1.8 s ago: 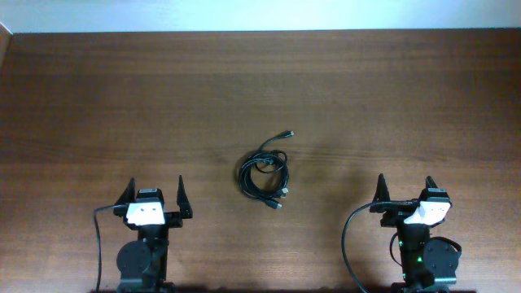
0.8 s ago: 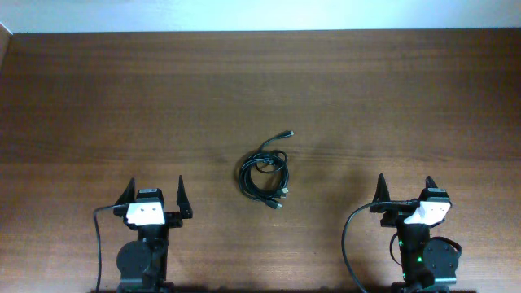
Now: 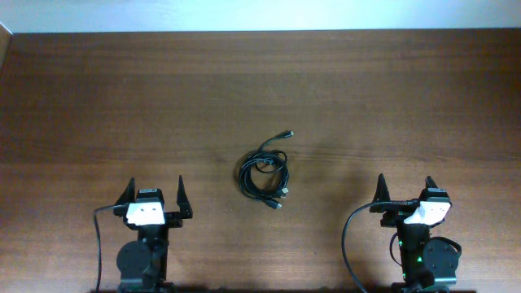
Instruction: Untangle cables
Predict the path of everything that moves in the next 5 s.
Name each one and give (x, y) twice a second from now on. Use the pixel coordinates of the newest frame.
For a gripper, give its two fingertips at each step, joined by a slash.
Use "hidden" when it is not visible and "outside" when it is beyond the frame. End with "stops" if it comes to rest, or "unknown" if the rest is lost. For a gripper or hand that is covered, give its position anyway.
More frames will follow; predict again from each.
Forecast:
short black cable: (265, 169) (265, 169) (265, 169) (265, 169) (265, 169) (265, 169) (265, 169) (265, 169) (265, 169) (269, 166) (274, 161)
thick black cable: (263, 175) (263, 175) (263, 175) (263, 175) (263, 175) (263, 175) (263, 175) (263, 175) (263, 175) (267, 170) (274, 161)
thin black cable: (267, 173) (267, 173) (267, 173) (267, 173) (267, 173) (267, 173) (267, 173) (267, 173) (267, 173) (270, 170) (275, 164)
robot's left gripper: (135, 179)/(180, 176) (135, 179)/(180, 176) (134, 178)/(179, 176) (137, 161)/(190, 176) (171, 137)/(215, 161) (191, 163)/(227, 189) (189, 163)/(226, 187) (189, 162)/(226, 185) (190, 165)/(225, 182) stops
robot's right gripper: (383, 176)/(426, 179) (383, 176)/(426, 179) (383, 176)/(426, 179) (373, 174)/(420, 163) (387, 188)/(437, 180) (354, 173)/(384, 164) (287, 162)/(319, 167) (275, 164)/(306, 172) (273, 158)/(294, 164) (281, 164)/(281, 164) (283, 145)/(283, 145)

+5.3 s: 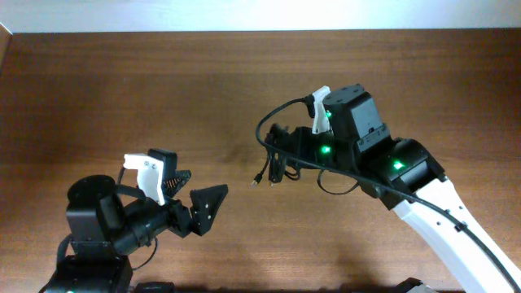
short black cable: (278, 158) (267, 164) (256, 170) (243, 187) (244, 194) (243, 195) (243, 195) (255, 175) (259, 170) (250, 165) (253, 147)
thick black cable: (278, 156) (267, 164) (256, 171) (246, 182) (247, 174) (245, 174) (246, 174) (255, 155) (256, 151) (253, 167) (263, 190)
thin black cable: (278, 161) (268, 167) (258, 172) (247, 181) (249, 173) (248, 173) (248, 173) (257, 157) (258, 155) (255, 174) (264, 198)
robot's left gripper: (191, 173)/(226, 188) (192, 168)/(226, 193) (214, 152)/(231, 168) (221, 156)/(225, 160) (222, 157)/(240, 178) (220, 136)/(234, 143) (219, 134)/(233, 139) (219, 144)/(235, 147) (227, 163)/(242, 167) (228, 165)/(250, 172) (234, 169)/(249, 170)
robot's right gripper: (278, 146)/(279, 146) (246, 148)/(246, 148) (241, 151)/(241, 151) (238, 150)/(238, 150) (295, 140)/(323, 143) (264, 164)/(284, 165) (267, 171)/(268, 171) (264, 146)/(264, 146) (249, 141)/(249, 141) (245, 136)/(245, 136) (242, 127)/(242, 127)

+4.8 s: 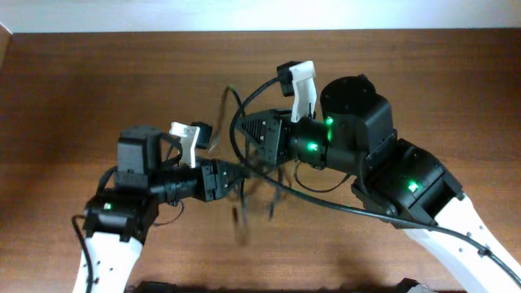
short black cable: (241, 145) (272, 151) (248, 145) (239, 135) (239, 137) (240, 128) (222, 102) (188, 69) (175, 63) (197, 82) (243, 113)
thick black cable: (256, 179) (273, 208) (269, 205) (262, 199) (262, 198) (261, 186) (261, 176) (258, 171) (248, 167) (259, 169) (274, 169)
thin black cable: (257, 191) (275, 208) (271, 210) (256, 203) (256, 203) (257, 192) (258, 188) (258, 189) (256, 184) (258, 182) (263, 182)
robot's left gripper: (233, 169)/(248, 171) (236, 170)/(251, 173) (243, 161)/(254, 175) (248, 164)/(250, 166) (228, 143)/(250, 163) (244, 139)/(244, 139) (216, 95)/(216, 95) (170, 56)/(170, 56) (180, 60)/(180, 60) (198, 77)/(198, 77) (204, 100)/(211, 89)
robot's right gripper: (237, 122)/(238, 122) (276, 108)/(276, 108) (253, 101)/(253, 101) (244, 89)/(244, 89) (242, 91)/(242, 91) (236, 112)/(262, 124) (267, 148)/(297, 142) (252, 154)/(273, 146) (228, 164)/(244, 144) (240, 127)/(240, 127) (263, 84)/(263, 84)

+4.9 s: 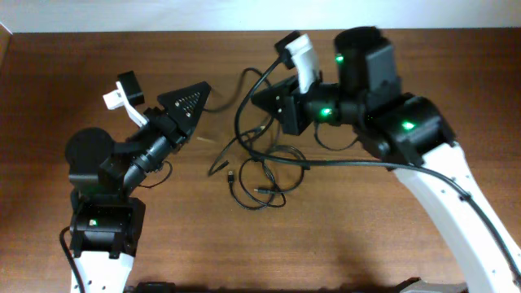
short black cable: (238, 118) (265, 91) (261, 71) (276, 69) (342, 75) hidden (511, 186) (511, 186) (511, 186) (511, 186) hidden
thick black cable: (270, 169) (289, 169) (292, 161) (280, 147) (278, 146) (278, 146) (278, 146) (278, 146) (278, 146) (272, 143) (289, 102)
thin black cable: (259, 182) (278, 181) (289, 177) (287, 173) (287, 173) (287, 173) (287, 173) (287, 173) (287, 173) (281, 168) (298, 134)
robot's left gripper: (203, 97)/(208, 85) (206, 119)/(218, 105) (244, 139)/(263, 145) (264, 143)/(281, 149) (264, 151)/(281, 156) (264, 150)/(281, 155) (266, 139)/(283, 146) (271, 146)/(284, 152) (269, 150)/(282, 158) stops
robot's right gripper: (254, 99)/(254, 99) (273, 18)/(273, 18) outside (231, 21)/(231, 21) (452, 26)/(452, 26) outside (464, 75)/(492, 101) (318, 134)/(348, 141) (309, 178)/(319, 180) (303, 162)/(303, 162) (294, 51)/(294, 51)

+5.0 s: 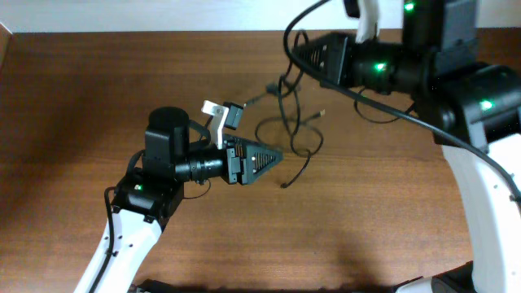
thick black cable: (289, 102) (281, 104) (273, 107) (265, 110) (313, 108) (362, 107) (381, 93) (338, 87) (297, 118) (282, 132) (276, 126)
thin black cable: (298, 134) (280, 141) (261, 147) (243, 153) (228, 157) (213, 161) (204, 163) stops
robot's left gripper: (266, 148)/(282, 156) (260, 150)/(280, 157) (246, 118)/(271, 125) (211, 122)/(240, 121) (145, 126)/(177, 119) (138, 127)/(171, 119) (171, 121)/(203, 120) (245, 112)/(270, 140) (249, 97)/(262, 113) (240, 89)/(262, 110) (246, 92)/(271, 129)
robot's right gripper: (294, 51)/(294, 51) (290, 39)/(290, 39) (276, 72)/(276, 72) (275, 76)/(275, 76) outside outside outside (400, 8)/(400, 8) (309, 57)/(309, 57) (288, 58)/(288, 58) (311, 40)/(311, 40)

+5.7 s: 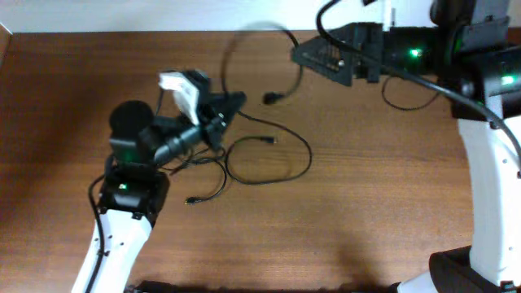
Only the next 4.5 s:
thick black cable: (267, 118) (266, 127) (265, 137) (341, 104) (449, 132) (491, 156) (490, 164) stops
thin black cable: (199, 163) (199, 163) (199, 163) (199, 163) (199, 163) (199, 163) (199, 163) (199, 163) (203, 161) (210, 159)
robot's left gripper: (246, 96)/(246, 96) (225, 62)/(225, 62) (220, 57)/(216, 51) (235, 97)/(241, 79) (238, 108)/(251, 99) (240, 115)/(253, 106) (233, 115)/(252, 118) (172, 169)/(209, 163) (181, 166)/(207, 173) (229, 117)/(230, 117)
robot's right gripper: (293, 57)/(306, 52) (295, 109)/(315, 85) (274, 113)/(274, 113) outside outside outside (359, 71)/(382, 82) (285, 104)/(313, 100) (285, 106)/(312, 102) (290, 113)/(320, 106)

